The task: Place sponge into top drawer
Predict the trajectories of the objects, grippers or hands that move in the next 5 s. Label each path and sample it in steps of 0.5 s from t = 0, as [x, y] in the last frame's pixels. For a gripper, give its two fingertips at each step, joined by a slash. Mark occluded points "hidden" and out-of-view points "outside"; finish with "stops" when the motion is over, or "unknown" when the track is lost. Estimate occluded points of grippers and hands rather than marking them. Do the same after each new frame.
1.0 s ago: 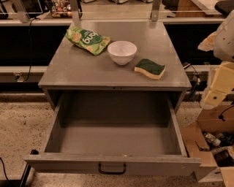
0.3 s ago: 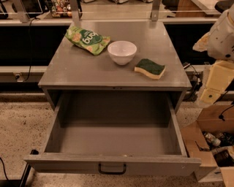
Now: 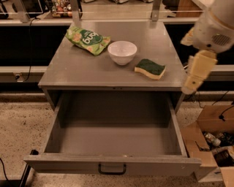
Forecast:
green and yellow sponge: [150, 69] [150, 69] [150, 69] [150, 69] [150, 69] [150, 69] [149, 69] [149, 69] [149, 68] [143, 63] [141, 64]
robot gripper with yellow fingers: [186, 91]/[182, 42] [170, 76]/[175, 37] [152, 72]/[165, 38] [145, 78]/[159, 49] [144, 82]/[157, 55] [143, 83]/[156, 59] [145, 80]/[155, 61] [147, 76]/[154, 62] [148, 75]/[155, 60] [143, 71]/[150, 55] [141, 71]/[149, 56]

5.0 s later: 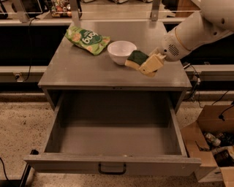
green and yellow sponge: [141, 64] [137, 76] [127, 102] [126, 108] [123, 127] [121, 140] [121, 141] [121, 143] [120, 146] [120, 150] [120, 150]
gray drawer with black handle: [114, 133] [114, 133] [114, 133] [114, 133] [114, 133] [114, 133] [114, 134] [114, 135] [114, 137] [114, 140] [114, 140]
robot gripper with yellow fingers: [141, 71]/[149, 56] [137, 84]/[145, 68] [125, 111]/[133, 93] [124, 117]/[131, 100] [122, 136]/[128, 118] [120, 149]/[127, 131] [120, 149]/[127, 132] [120, 152]/[126, 131] [118, 157]/[127, 126] [116, 160]/[125, 115] [123, 154]/[128, 104]

